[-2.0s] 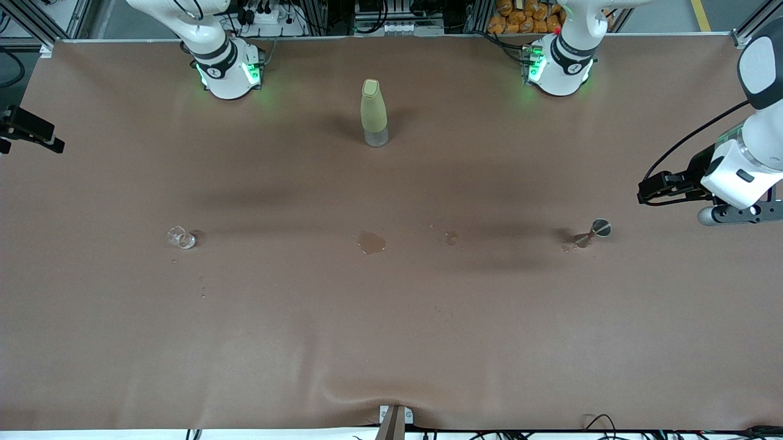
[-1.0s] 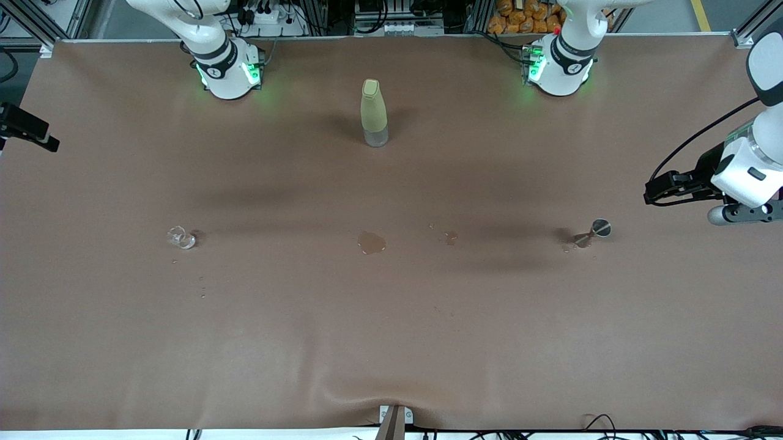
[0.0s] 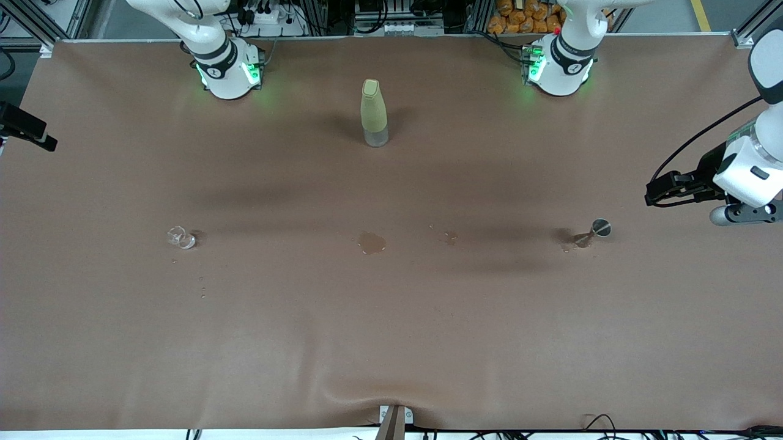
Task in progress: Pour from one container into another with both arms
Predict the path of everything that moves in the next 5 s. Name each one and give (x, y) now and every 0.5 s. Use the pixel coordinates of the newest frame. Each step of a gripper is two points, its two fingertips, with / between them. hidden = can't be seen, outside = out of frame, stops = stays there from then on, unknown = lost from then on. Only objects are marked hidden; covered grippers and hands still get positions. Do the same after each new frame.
robot's left gripper: (649, 202)/(693, 199) (648, 203)/(693, 199) (651, 204)/(695, 200) (651, 204)/(695, 200) (651, 204)/(695, 200) (655, 195)/(700, 206) (646, 196)/(678, 219) (648, 200)/(665, 234) (640, 201)/(646, 237) (623, 200)/(621, 236) (615, 203)/(612, 237)
robot's right gripper: (3, 145)/(53, 147) (5, 145)/(56, 147) (7, 143)/(58, 144) (7, 143)/(58, 144) (18, 153)/(67, 153) (34, 180)/(82, 166) (55, 206)/(90, 181) (86, 217)/(107, 185) (135, 228)/(143, 194) (153, 240)/(160, 208) (163, 251)/(170, 220)

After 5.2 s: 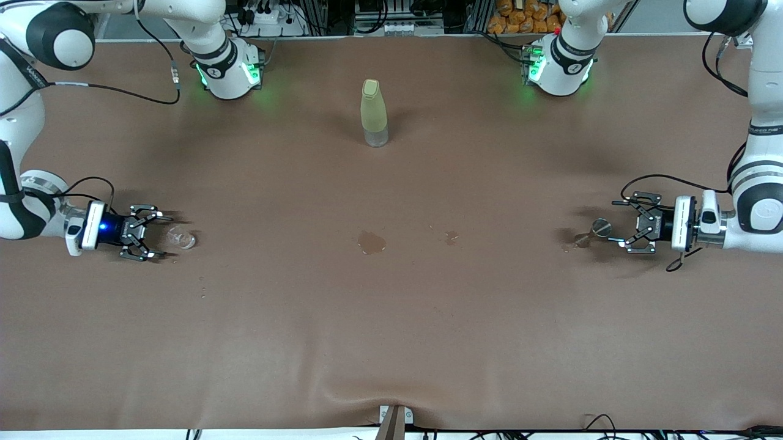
small clear glass: (181, 237) (181, 237) (181, 237) (181, 237) (181, 239) (181, 244) (181, 253) (189, 264) (227, 277) (260, 272) (290, 253)
metal jigger: (593, 233) (593, 233) (593, 233) (593, 233) (593, 233) (593, 234) (593, 237) (590, 240) (567, 245) (515, 243) (451, 239)
robot's left gripper: (612, 204)/(608, 238) (601, 207)/(598, 239) (600, 211)/(598, 243) (594, 220)/(593, 247) (589, 222)/(588, 246) (588, 224)/(587, 245) (586, 228)/(586, 241) (587, 237)/(586, 244) (561, 242)/(560, 250) (506, 244)/(505, 251) (444, 240)/(442, 247)
robot's right gripper: (164, 252)/(171, 221) (173, 254)/(180, 223) (176, 251)/(181, 226) (179, 251)/(184, 227) (181, 251)/(185, 231) (180, 248)/(184, 232) (179, 252)/(181, 235) (191, 275)/(192, 256) (234, 289)/(235, 269) (259, 288)/(259, 267) (296, 264)/(299, 242)

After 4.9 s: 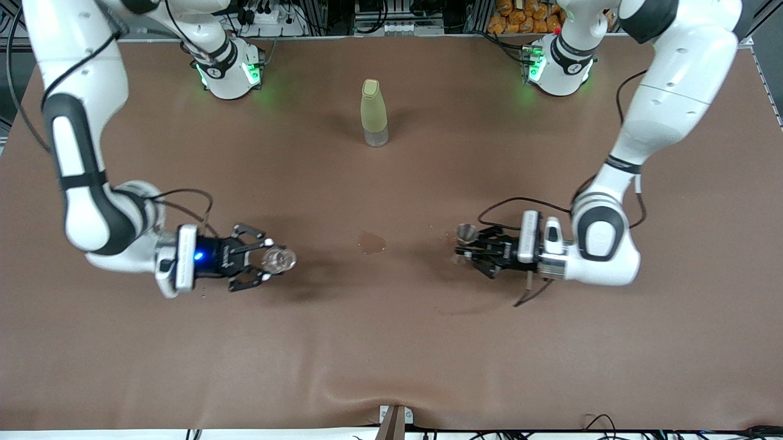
small clear glass: (279, 260) (327, 226) (354, 207) (370, 197) (383, 188) (384, 187) (385, 188) (386, 189) (387, 191) stops
metal jigger: (464, 241) (419, 234) (396, 230) (384, 227) stops
robot's left gripper: (458, 242)/(456, 250) (413, 235)/(411, 242) (381, 227)/(379, 234) stops
robot's right gripper: (284, 273)/(285, 250) (332, 236)/(336, 215) (372, 215)/(378, 195) (373, 208)/(379, 188) (388, 196)/(394, 177) (388, 196)/(394, 178) (391, 195)/(396, 177) (391, 195)/(396, 179) (391, 197)/(397, 182) (392, 201)/(398, 188) (393, 202)/(397, 190)

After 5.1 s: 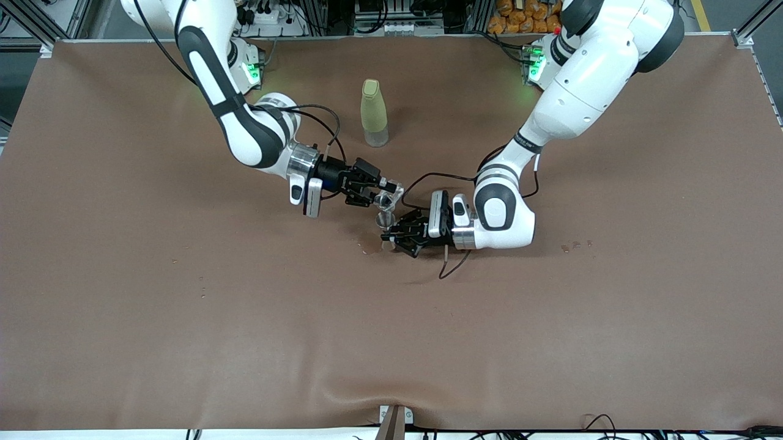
small clear glass: (389, 197) (390, 197) (391, 197) (392, 197) (392, 197) (393, 197) (393, 198) (394, 200) (387, 208) (351, 223) (275, 230)
metal jigger: (387, 230) (387, 230) (387, 230) (387, 230) (387, 230) (387, 230) (387, 230) (387, 231) (391, 234) (415, 241) (469, 233)
robot's left gripper: (382, 230)/(381, 237) (382, 230)/(381, 237) (382, 230)/(381, 237) (382, 230)/(381, 237) (382, 230)/(381, 237) (382, 230)/(381, 237) (382, 230)/(381, 237) (383, 230)/(381, 237) (387, 234)/(386, 240) (410, 243)/(409, 250) (463, 230)/(462, 237)
robot's right gripper: (393, 202)/(398, 190) (395, 201)/(400, 190) (395, 201)/(400, 191) (395, 201)/(398, 193) (395, 202)/(398, 195) (398, 201)/(400, 196) (400, 199)/(401, 197) (401, 200)/(401, 201) (394, 208)/(395, 206) (357, 226)/(360, 218) (278, 237)/(281, 222)

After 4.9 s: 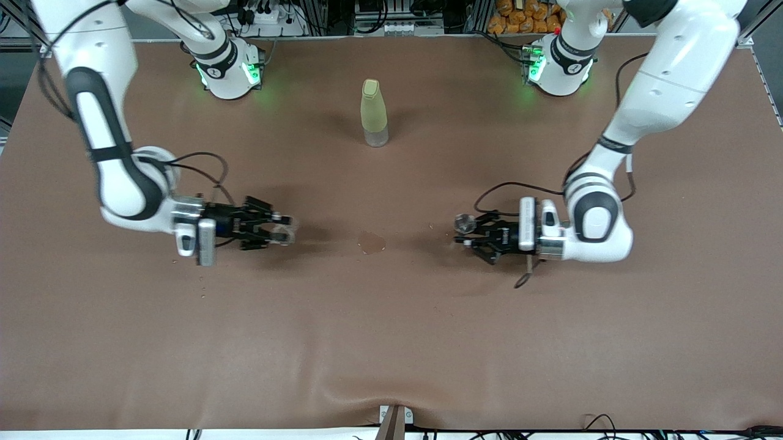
small clear glass: (284, 231) (202, 225) (192, 226) (184, 227) stops
metal jigger: (461, 233) (531, 225) (552, 225) (571, 226) (584, 227) (583, 229) stops
robot's left gripper: (456, 231)/(455, 239) (523, 224)/(523, 231) (575, 224)/(576, 232) (580, 223)/(581, 230) (577, 226)/(578, 233) (576, 227)/(577, 234) (575, 226)/(576, 235) (576, 222)/(578, 240) (588, 217)/(592, 246) (618, 219)/(620, 249) (663, 217)/(665, 250)
robot's right gripper: (288, 237)/(291, 222) (205, 235)/(209, 217) (173, 239)/(177, 222) (176, 238)/(180, 222) (177, 238)/(181, 214) (149, 239)/(146, 205) (94, 234)/(96, 196) (98, 218)/(121, 193) (104, 203)/(144, 191) (55, 172)/(104, 165) (34, 173)/(86, 172)

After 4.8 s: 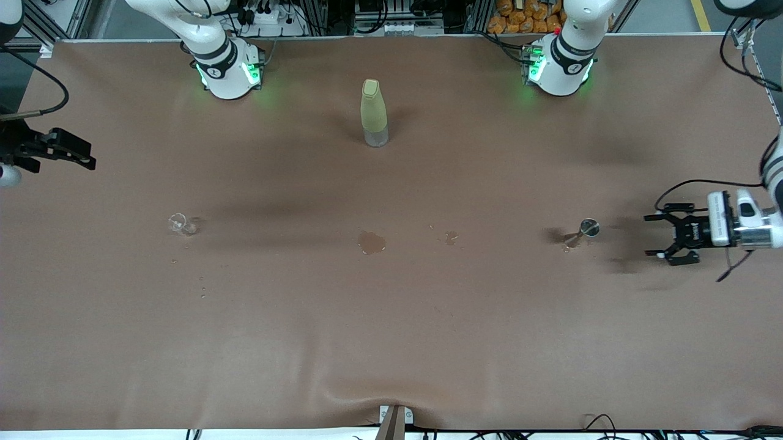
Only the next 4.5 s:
robot's left gripper: (646, 219)/(648, 252) (687, 210)/(692, 248) (695, 198)/(709, 240) (687, 200)/(713, 242) (667, 197)/(708, 224) (652, 198)/(699, 201) (651, 198)/(697, 193) (654, 210)/(699, 204) (645, 214)/(691, 208) (638, 216)/(682, 207)
robot's right gripper: (40, 168)/(92, 166) (35, 174)/(87, 173) (40, 169)/(90, 168) (44, 171)/(95, 169) (45, 171)/(96, 170) (49, 177)/(98, 175) (47, 188)/(97, 185) (37, 180)/(86, 176) (15, 169)/(66, 166) (27, 170)/(76, 170)

